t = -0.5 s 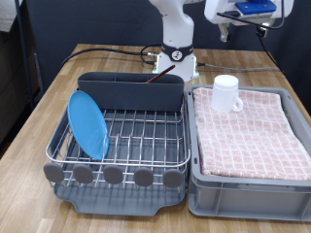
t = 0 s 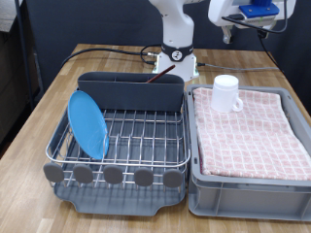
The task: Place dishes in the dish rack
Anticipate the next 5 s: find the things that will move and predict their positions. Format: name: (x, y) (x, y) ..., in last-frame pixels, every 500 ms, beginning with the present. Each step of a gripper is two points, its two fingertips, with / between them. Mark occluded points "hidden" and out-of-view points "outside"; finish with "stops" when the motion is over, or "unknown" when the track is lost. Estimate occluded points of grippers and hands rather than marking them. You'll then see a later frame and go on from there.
white mug: (225, 94) (225, 94) (225, 94) (225, 94) (225, 94) (225, 94) (225, 94) (225, 94) (225, 94) (226, 93) (225, 81)
gripper: (230, 42)/(258, 38) (234, 42)/(262, 38) (236, 44)/(262, 40) (234, 64)/(257, 59) (236, 78)/(257, 72) (236, 90)/(257, 84) (232, 99)/(252, 92) (229, 105)/(249, 97) (232, 105)/(245, 100) (237, 103)/(239, 102) (237, 90)/(239, 89)

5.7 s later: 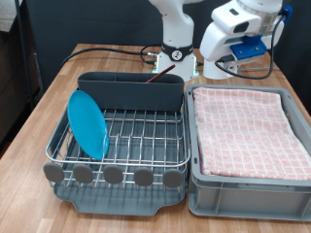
white mug: (218, 60) (215, 59) (210, 75) (204, 87) (196, 99) (186, 117) (181, 134) (180, 148) (179, 161) (178, 172) (177, 181)
gripper: (229, 67)/(231, 66) (226, 66)/(228, 66) (222, 83)/(225, 82) (211, 97)/(214, 97) (205, 106)/(209, 106) (190, 126)/(194, 126) (185, 140)/(189, 141) (185, 155)/(189, 156) (184, 170)/(188, 170) (180, 181)/(184, 181) (167, 191)/(194, 188)

